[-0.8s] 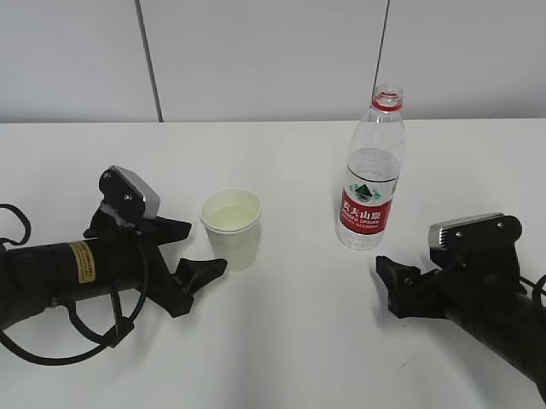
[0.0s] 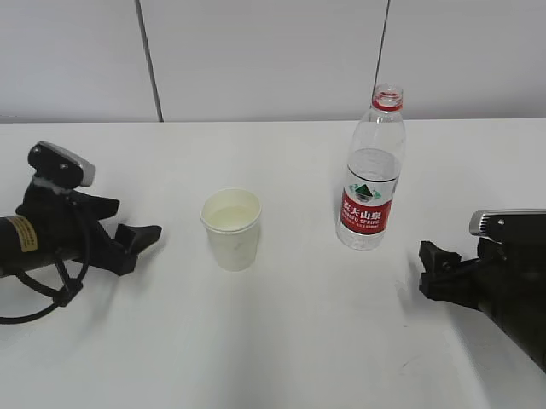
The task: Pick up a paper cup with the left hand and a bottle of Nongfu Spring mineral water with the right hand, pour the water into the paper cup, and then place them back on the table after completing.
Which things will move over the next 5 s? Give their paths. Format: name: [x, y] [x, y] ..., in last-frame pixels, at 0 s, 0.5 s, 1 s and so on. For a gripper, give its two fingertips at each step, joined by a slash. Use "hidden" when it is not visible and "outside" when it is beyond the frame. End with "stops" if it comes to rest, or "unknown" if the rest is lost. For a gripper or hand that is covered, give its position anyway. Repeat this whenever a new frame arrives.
robot's left gripper: [125, 210]/[153, 226] [74, 177]/[107, 187] [38, 165]/[75, 177] outside/[36, 195] outside/[3, 194] outside outside outside outside outside outside
robot's right gripper: [424, 256]/[474, 252] [420, 235]/[468, 233] [455, 213]/[504, 217] [443, 208]/[490, 208] [434, 182]/[481, 175] [444, 192]/[490, 186] [465, 192]/[510, 179] [484, 189]/[531, 176] [510, 173]/outside [541, 190]/outside outside

